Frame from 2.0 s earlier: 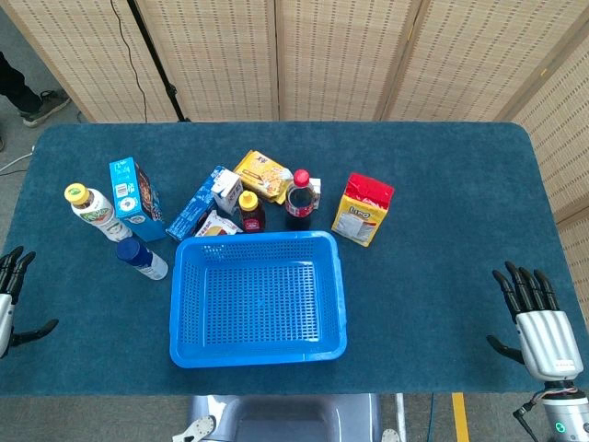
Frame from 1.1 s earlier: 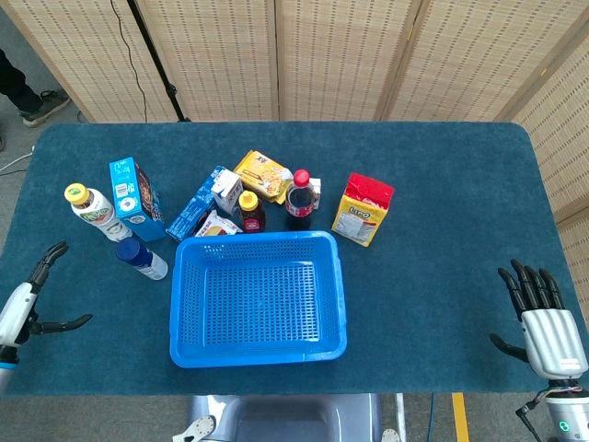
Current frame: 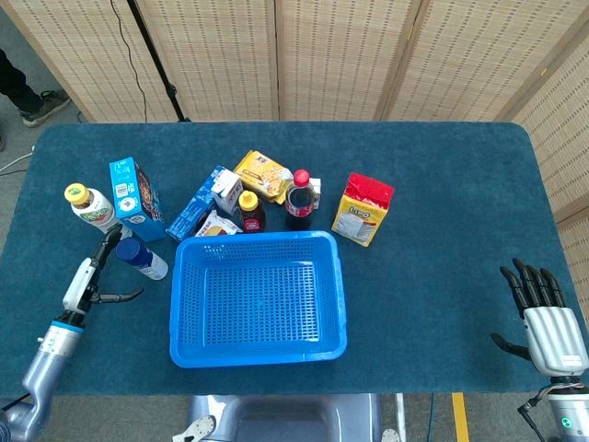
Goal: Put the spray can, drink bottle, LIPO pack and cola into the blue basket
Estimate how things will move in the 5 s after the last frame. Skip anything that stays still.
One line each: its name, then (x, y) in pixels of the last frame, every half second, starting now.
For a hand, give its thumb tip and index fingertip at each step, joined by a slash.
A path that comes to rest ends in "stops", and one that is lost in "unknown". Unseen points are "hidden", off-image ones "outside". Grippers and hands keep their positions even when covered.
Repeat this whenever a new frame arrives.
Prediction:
white spray can with dark blue cap: (142, 258) (142, 258) (137, 260) (119, 254) (170, 263) (217, 263) (232, 272) (222, 274) stops
left robot hand: (143, 290)/(121, 229) (155, 287)/(137, 224) (142, 268)/(147, 241) (125, 264)/(134, 234) (174, 276)/(189, 245) (222, 274)/(234, 246) (237, 284)/(247, 239) (221, 280)/(223, 222) (137, 259)/(122, 189) (55, 234)/(25, 186) (56, 226)/(29, 196)
right robot hand: (491, 334)/(501, 268) (491, 335)/(500, 268) (491, 336)/(499, 269) (490, 338)/(497, 270) (490, 339)/(497, 271) (490, 337)/(497, 270) (489, 340)/(495, 272) (488, 340)/(494, 272) (486, 343)/(491, 274) (482, 345)/(486, 277) (480, 345)/(484, 278)

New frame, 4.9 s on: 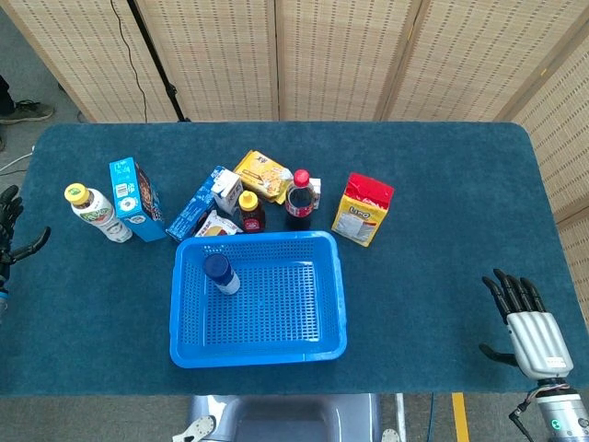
white drink bottle with yellow cap: (98, 213) (98, 213) (97, 212) (91, 208) (64, 205) (105, 268) (176, 297) (219, 316) (217, 316) (210, 313) (208, 312)
left robot hand: (49, 228)/(20, 199) (87, 215)/(63, 185) (99, 208)/(80, 174) (90, 202)/(89, 176) (59, 210)/(64, 175) (96, 288)/(117, 236) (172, 315)/(197, 270) (220, 330)/(246, 292) (219, 335)/(243, 286) (201, 341)/(223, 269) (160, 317)/(170, 242)

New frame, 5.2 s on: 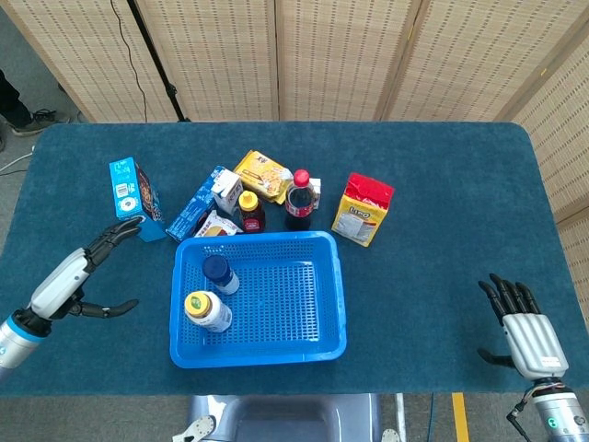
yellow and red LIPO pack: (363, 209) (363, 209) (363, 209) (363, 209) (360, 207) (369, 200) (382, 212) (351, 238) (306, 250) (291, 258) (283, 266)
left robot hand: (137, 302)/(141, 227) (77, 282)/(63, 215) (56, 281)/(36, 217) (55, 280)/(33, 215) (54, 278)/(31, 214) (53, 278)/(30, 214) (57, 279)/(35, 215) stops
right robot hand: (478, 350)/(480, 283) (471, 311)/(477, 244) (447, 256)/(456, 192) (404, 232)/(414, 169) (371, 221)/(382, 169) (372, 209)/(381, 168) (388, 222)/(396, 180) (359, 249)/(364, 203) (312, 261)/(314, 215) (308, 266)/(301, 209) (312, 273)/(296, 201)

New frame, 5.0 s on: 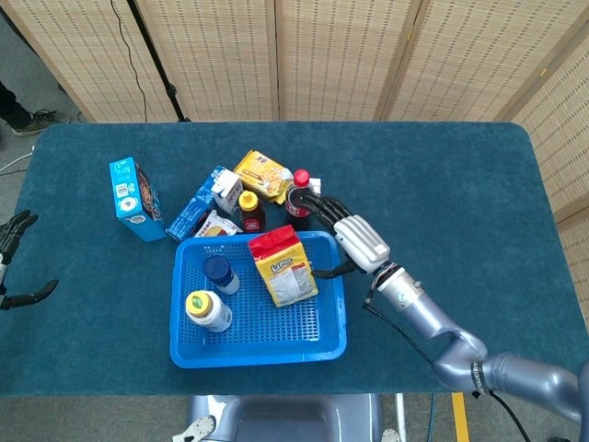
cola bottle with red cap: (299, 202) (299, 202) (299, 202) (299, 202) (300, 200) (314, 193) (360, 192) (354, 246) (321, 290) (307, 305) (282, 299)
right robot hand: (312, 273)/(296, 201) (355, 227)/(365, 147) (356, 221)/(363, 157) (316, 228)/(318, 166) (300, 216)/(306, 163) (314, 208)/(321, 167) (360, 208)/(370, 162) (357, 264)/(359, 211) (326, 307)/(316, 259) (332, 322)/(313, 277) (354, 320)/(329, 260)

